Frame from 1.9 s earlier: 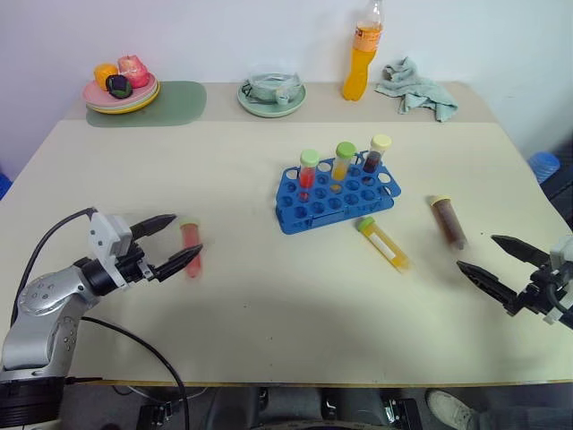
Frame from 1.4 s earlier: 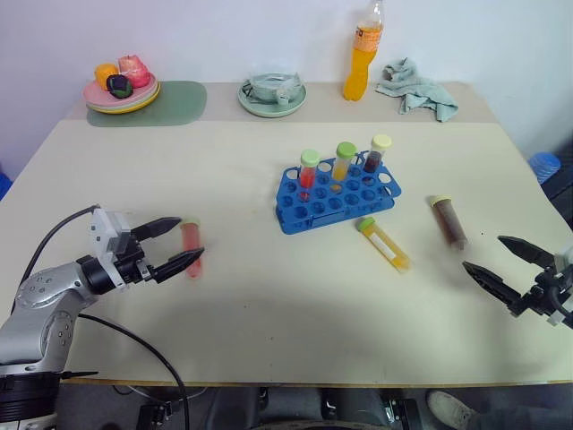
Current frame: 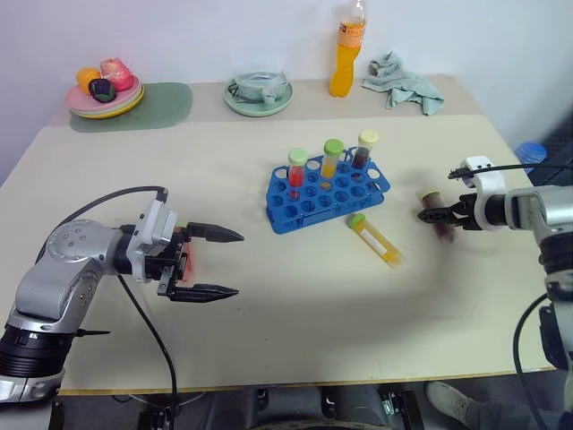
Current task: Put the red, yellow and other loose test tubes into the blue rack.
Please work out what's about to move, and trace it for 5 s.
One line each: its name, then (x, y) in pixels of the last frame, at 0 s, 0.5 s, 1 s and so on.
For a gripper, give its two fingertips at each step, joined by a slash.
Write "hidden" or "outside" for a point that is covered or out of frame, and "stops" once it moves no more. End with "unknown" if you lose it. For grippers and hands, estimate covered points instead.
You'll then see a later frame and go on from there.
brown test tube with cream cap: (438, 216) (439, 214) (426, 204) (386, 164) (375, 154) (373, 156) (376, 158) (377, 164) (376, 172) (378, 174) (381, 175)
left gripper: (244, 239)/(239, 292) (247, 237)/(244, 289) (251, 234)/(250, 285) (260, 211)/(268, 260) (264, 199)/(276, 245) (264, 196)/(278, 240) (263, 196)/(277, 240) (263, 196)/(277, 240) (264, 196)/(277, 240) (266, 210)/(276, 255) (269, 228)/(275, 274)
right gripper: (417, 216)/(432, 214) (421, 211)/(435, 206) (407, 203)/(424, 189) (374, 156)/(395, 150) (364, 144)/(386, 142) (363, 144)/(385, 143) (367, 147)/(388, 146) (365, 154)/(390, 153) (353, 162)/(388, 154) (351, 191)/(382, 177) (352, 226)/(375, 206)

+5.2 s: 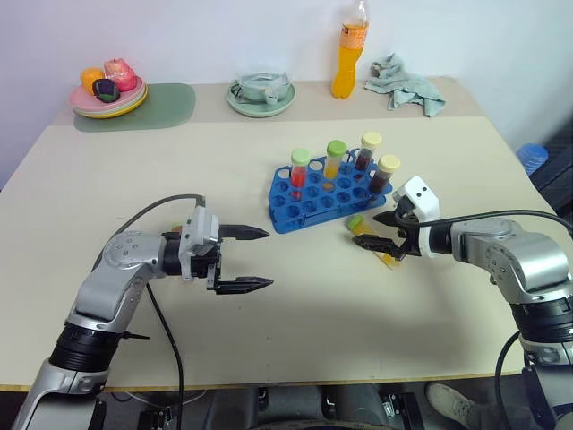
yellow test tube with green cap: (373, 242) (374, 242) (374, 242) (379, 237) (375, 232) (355, 195) (350, 167) (338, 167) (339, 171) (342, 176) (346, 181)
left gripper: (270, 235)/(274, 281) (270, 238)/(274, 285) (271, 238)/(276, 284) (270, 246)/(278, 292) (272, 242)/(281, 287) (271, 236)/(279, 281) (266, 229)/(273, 273) (260, 227)/(268, 271) (256, 228)/(266, 272) (256, 226)/(266, 271) (246, 216)/(252, 253)
right gripper: (352, 239)/(372, 218) (351, 247)/(372, 225) (352, 246)/(373, 225) (364, 238)/(377, 225) (360, 234)/(372, 220) (341, 197)/(359, 180) (336, 161)/(358, 152) (327, 160)/(348, 156) (327, 164)/(349, 161) (326, 170)/(353, 168) (332, 187)/(364, 176)

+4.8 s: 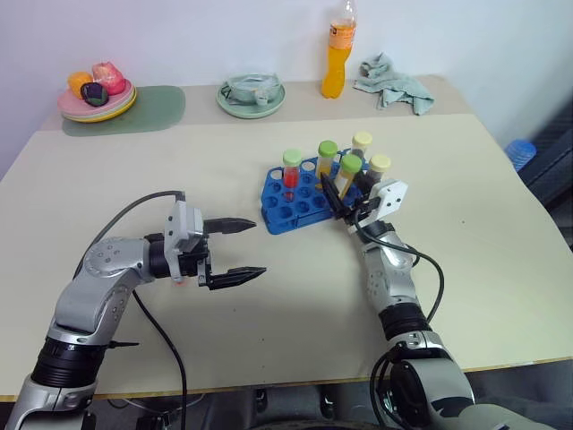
brown test tube with cream cap: (373, 175) (377, 176) (381, 177) (386, 178) (385, 178) (384, 177) (384, 177) (387, 178) (391, 179) stops
yellow test tube with green cap: (346, 179) (346, 184) (347, 187) (351, 187) (350, 187) (349, 187) (349, 187) (352, 188) stops
red test tube with green cap: (176, 256) (180, 254) (184, 252) (191, 256) (196, 261) (196, 262) (196, 262) (201, 257) (220, 257) (216, 256) (207, 252)
left gripper: (257, 224)/(267, 269) (230, 204)/(231, 228) (205, 191)/(200, 198) (216, 212)/(200, 206) (204, 210)/(191, 202) (213, 237)/(198, 231) (209, 255)/(194, 245) (228, 241)/(213, 234) (239, 238)/(220, 234) (230, 238)/(210, 238) (219, 236)/(198, 240)
right gripper: (321, 173)/(357, 171) (350, 208)/(375, 184) (372, 232)/(385, 188) (365, 247)/(373, 201) (366, 267)/(370, 219) (361, 267)/(365, 221) (360, 268)/(364, 223) (361, 269)/(366, 224) (362, 271)/(368, 225) (362, 269)/(368, 224) (361, 266)/(367, 221)

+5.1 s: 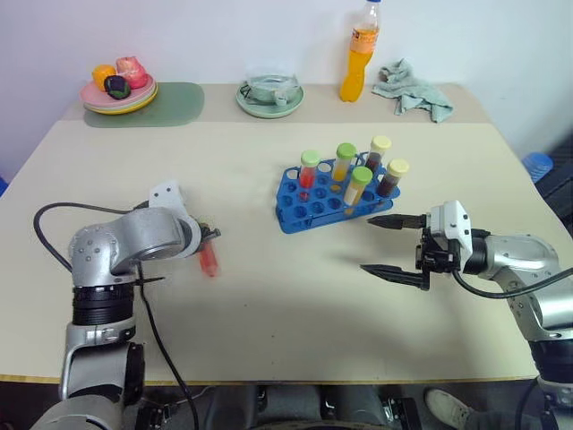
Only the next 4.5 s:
red test tube with green cap: (206, 250) (237, 155) (293, 164) (313, 185) (329, 184) (327, 188) (324, 192) (322, 195) stops
left gripper: (218, 234)/(197, 238) (251, 140)/(235, 138) (307, 156)/(291, 145) (327, 181)/(312, 168) (344, 180)/(328, 168) (330, 188)/(311, 169) (313, 199)/(291, 172) (273, 220)/(251, 192) (250, 242)/(227, 215) (238, 250)/(215, 225)
right gripper: (360, 265)/(366, 220) (359, 254)/(376, 217) (375, 263)/(404, 234) (381, 262)/(414, 234) (392, 274)/(425, 247) (393, 272)/(427, 245) (392, 265)/(427, 238) (403, 267)/(435, 239) (420, 271)/(452, 241) (430, 277)/(464, 245)

